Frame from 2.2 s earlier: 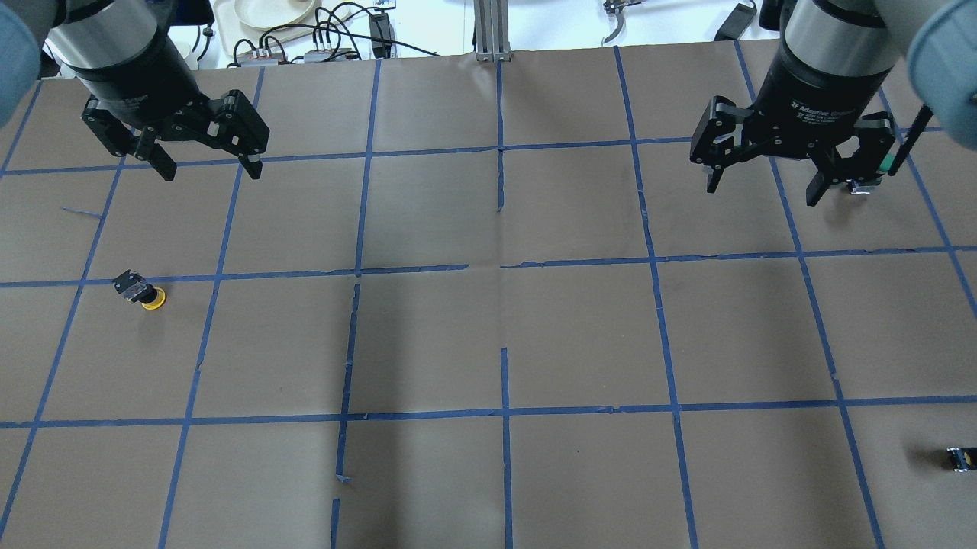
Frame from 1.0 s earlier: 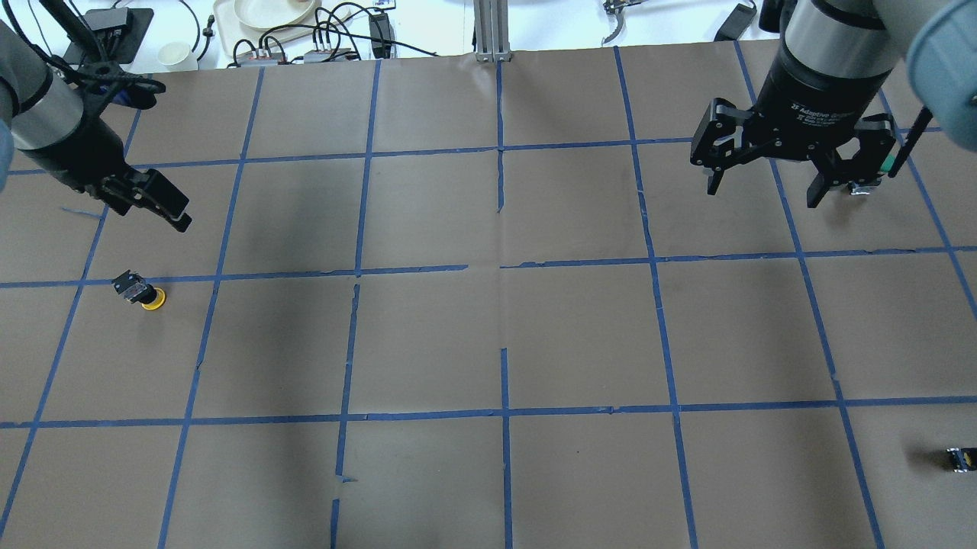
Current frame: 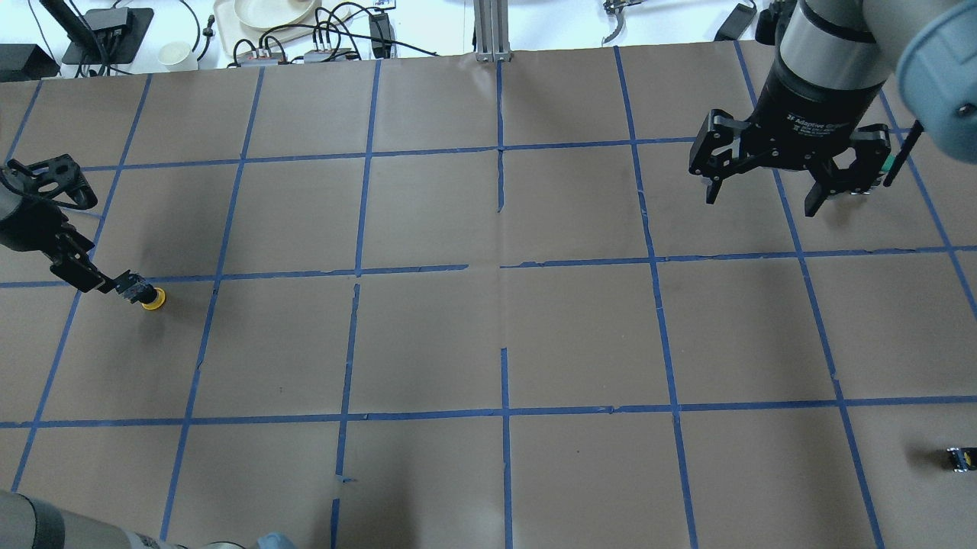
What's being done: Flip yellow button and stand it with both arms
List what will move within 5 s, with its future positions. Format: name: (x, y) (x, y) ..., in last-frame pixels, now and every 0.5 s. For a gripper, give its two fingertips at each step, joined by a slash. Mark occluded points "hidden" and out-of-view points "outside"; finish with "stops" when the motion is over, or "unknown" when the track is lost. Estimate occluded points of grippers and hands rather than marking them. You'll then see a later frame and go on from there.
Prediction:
yellow push button: (140, 291) (140, 291) (143, 288) (188, 267) (251, 238) (341, 203) (437, 167) (501, 135) (509, 121) stops
robot's left gripper: (89, 251)/(110, 287) (106, 265)/(128, 302) (120, 275)/(134, 298) (149, 275)/(156, 287) (222, 237)/(229, 246) (320, 210)/(329, 208) (437, 187)/(446, 173) (494, 151)/(500, 129) (501, 141)/(505, 117) stops
robot's right gripper: (713, 198)/(803, 210) (713, 199)/(804, 211) (714, 198)/(804, 210) (714, 197)/(804, 210) (713, 198)/(802, 211) (711, 195)/(799, 208) (649, 168)/(720, 206) (616, 103)/(662, 174) (585, 46)/(611, 141) (538, 85)/(562, 179) (534, 85)/(553, 179)

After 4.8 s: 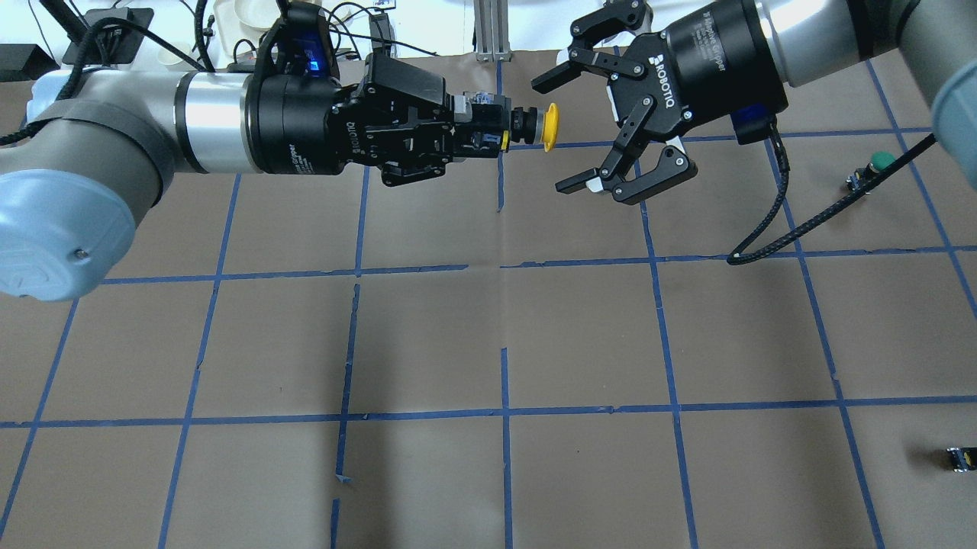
yellow push button: (510, 125) (510, 126) (510, 127) (518, 124) (560, 110) (680, 161) (826, 248) (902, 252) (925, 273) (922, 279) (913, 280)
robot's left gripper: (501, 144)/(506, 121) (501, 146)/(506, 123) (501, 147)/(506, 124) (497, 154)/(504, 118) (476, 174)/(490, 107) (437, 216)/(469, 175) (340, 221)/(388, 206) (213, 196)/(280, 195) (184, 167)/(259, 170) (184, 156)/(263, 160) (198, 144)/(274, 149)
robot's right gripper: (535, 91)/(557, 184) (532, 85)/(549, 175) (526, 115)/(534, 157) (532, 113)/(540, 154) (577, 102)/(584, 142) (688, 146)/(705, 178) (822, 232)/(853, 247) (894, 234)/(927, 232) (935, 265)/(966, 256) (919, 274)/(948, 265) (911, 272)/(939, 263)

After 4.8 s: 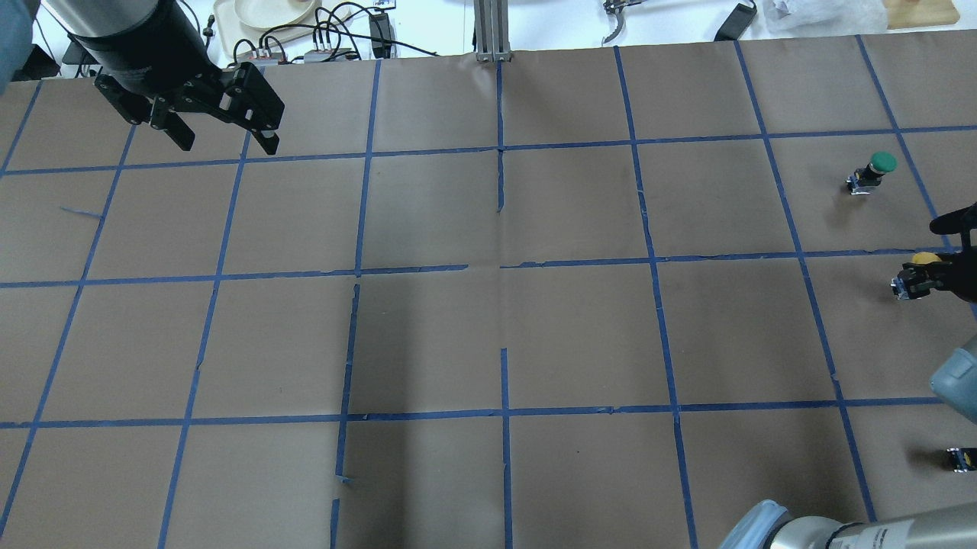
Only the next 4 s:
yellow push button: (914, 278) (912, 284) (903, 282) stops
robot's left gripper: (194, 146)/(271, 149) (206, 150)/(280, 155) (194, 155)/(273, 155) (162, 158)/(248, 157) (173, 132)/(258, 131) (186, 138)/(270, 137) (178, 140)/(263, 137) (170, 136)/(256, 133) (170, 137)/(256, 133)
robot's right gripper: (912, 268)/(940, 260) (908, 276)/(937, 268) (900, 273)/(928, 265) (890, 279)/(922, 270) (897, 295)/(963, 279) (914, 279)/outside (882, 223)/(960, 228) (743, 211)/(828, 217) (676, 226)/(763, 230)

